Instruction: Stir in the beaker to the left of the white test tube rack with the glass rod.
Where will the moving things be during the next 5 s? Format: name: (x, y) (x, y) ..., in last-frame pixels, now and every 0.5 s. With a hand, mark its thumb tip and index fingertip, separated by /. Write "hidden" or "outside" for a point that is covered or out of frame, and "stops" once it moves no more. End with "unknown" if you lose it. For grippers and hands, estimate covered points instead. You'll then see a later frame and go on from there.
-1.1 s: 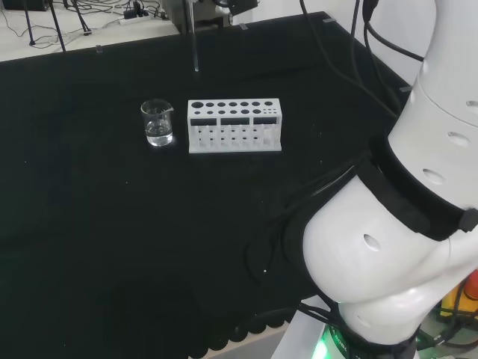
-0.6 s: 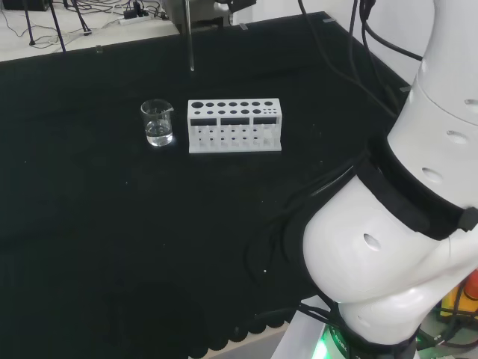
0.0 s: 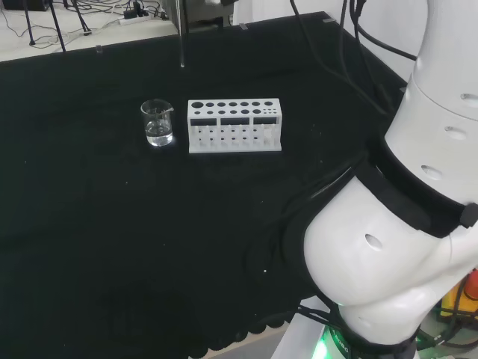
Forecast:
glass rod: (179, 16) (166, 27) (153, 38) (146, 50) (149, 63) (151, 77) (146, 85) (152, 79) (158, 84) (147, 87) (146, 82)
five-fingered robot hand: outside outside outside (142, 22)/(138, 16) (145, 36)/(141, 29) (147, 49)/(144, 42) (141, 58)/(137, 50) (147, 52)/(143, 44) (154, 56)/(150, 48) (142, 59)/(138, 52) (142, 55)/(138, 47)

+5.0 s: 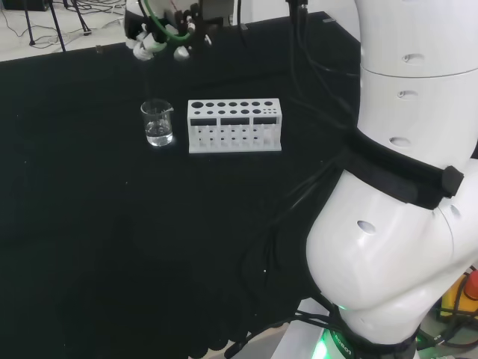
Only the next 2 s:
glass rod: (146, 82) (164, 81) (150, 84) (149, 80) (157, 76)
five-fingered robot hand: (142, 55)/(138, 47) (161, 53)/(157, 46) (146, 56)/(142, 48) (145, 51)/(141, 44) (154, 46)/(151, 39)

